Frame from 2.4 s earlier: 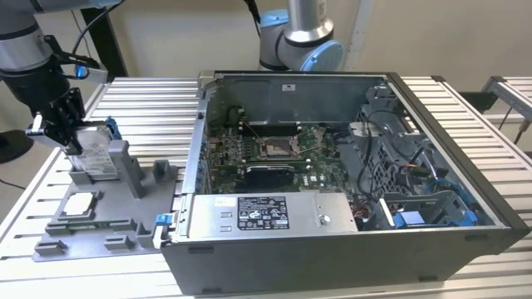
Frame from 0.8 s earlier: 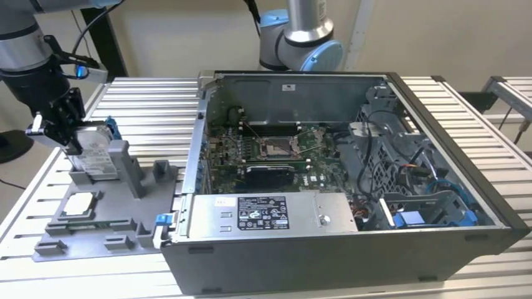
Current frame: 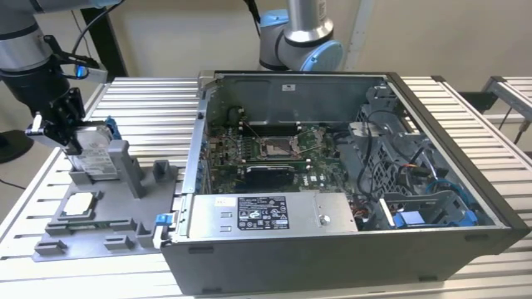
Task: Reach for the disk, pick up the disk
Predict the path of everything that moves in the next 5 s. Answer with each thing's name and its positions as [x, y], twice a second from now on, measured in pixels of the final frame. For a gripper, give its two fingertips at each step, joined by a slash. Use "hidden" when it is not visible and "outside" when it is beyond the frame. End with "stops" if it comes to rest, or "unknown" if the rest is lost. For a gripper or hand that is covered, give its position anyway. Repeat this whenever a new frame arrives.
hard disk in blue caddy: [100, 154] [98, 152] [96, 150] [95, 147] [93, 145] [91, 142] [90, 140] [88, 137] [86, 134] [83, 128] [81, 124]
black two-finger gripper: [74, 153]/[80, 145] [72, 151]/[78, 143] [71, 148]/[76, 141] [69, 146]/[75, 139] [67, 144]/[73, 136] [66, 142]/[72, 134] [64, 139]/[70, 132] [62, 137]/[68, 129] [60, 133]/[66, 126] [56, 128]/[62, 120] [53, 124]/[59, 117]

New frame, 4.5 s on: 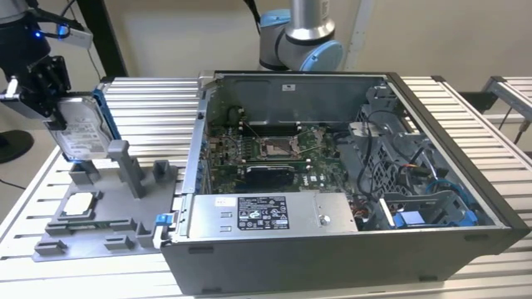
hard disk in blue caddy: [83, 128] [81, 124] [78, 118] [75, 113] [72, 108] [69, 102] [66, 96] [63, 90] [60, 84] [57, 79] [54, 74]
black two-finger gripper: [56, 128]/[62, 120] [53, 124]/[59, 117] [50, 118]/[56, 110] [47, 112]/[53, 105] [43, 106]/[49, 100] [39, 100]/[46, 94] [35, 94]/[42, 87] [31, 88]/[38, 81] [28, 82]/[34, 75] [24, 77]/[31, 71] [21, 71]/[27, 65]

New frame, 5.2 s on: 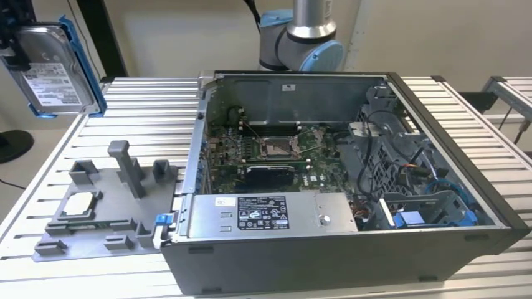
hard disk in blue caddy: [53, 71] [51, 67] [48, 62] [43, 53] [37, 43] [33, 35] [31, 32] [32, 32] [36, 32] [42, 32] [48, 32]
black two-finger gripper: [19, 69]/[26, 62] [16, 64]/[23, 58] [12, 60]/[20, 54] [7, 51]/[15, 45] [3, 40]/[9, 34] [0, 33]/[5, 27] outside outside [2, 27]/[7, 22] [7, 27]/[13, 22] [12, 27]/[19, 22]

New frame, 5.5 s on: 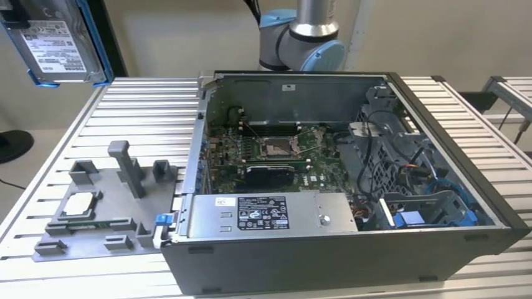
hard disk in blue caddy: [54, 32] [62, 32] [70, 32] [78, 32] [87, 32] [98, 32] [108, 32] [118, 32] [133, 32] [148, 32] [162, 32]
black two-finger gripper: [17, 27]/[25, 22] [26, 27]/[33, 22] [35, 27]/[42, 22] [44, 27]/[51, 22] [53, 27]/[60, 22] [65, 27]/[71, 22] [76, 27]/[82, 22] [87, 27]/[92, 22] [104, 27]/[108, 22] [120, 27]/[124, 22] [135, 28]/[138, 22]

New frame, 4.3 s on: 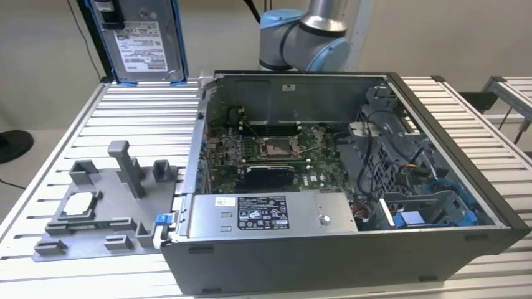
hard disk in blue caddy: [142, 32] [157, 32] [170, 32] [182, 32] [193, 32] [203, 32] [214, 32] [224, 32] [238, 32] [250, 32] [261, 32]
black two-finger gripper: [114, 27]/[118, 22] [129, 27]/[133, 22] [143, 28]/[146, 22] [155, 28]/[158, 22] [167, 28]/[170, 22] [179, 28]/[181, 22] [190, 28]/[192, 22] [201, 28]/[203, 22] [217, 28]/[218, 22] [229, 28]/[230, 22] [241, 28]/[241, 22]

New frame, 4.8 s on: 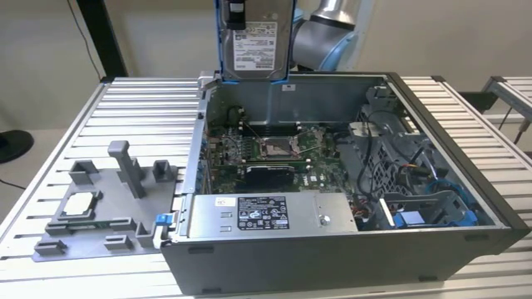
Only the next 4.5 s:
hard disk in blue caddy: [257, 32] [268, 32] [280, 32] [291, 32] [302, 32] [313, 32] [323, 32] [333, 32] [342, 32] [352, 32]
black two-finger gripper: [236, 28]/[237, 22] [248, 28]/[248, 22] [260, 28]/[260, 22] [273, 28]/[272, 22] [284, 29]/[283, 23] [296, 29]/[295, 23] [306, 29]/[305, 23] [317, 29]/[315, 23] [327, 29]/[325, 23] [337, 29]/[335, 23]

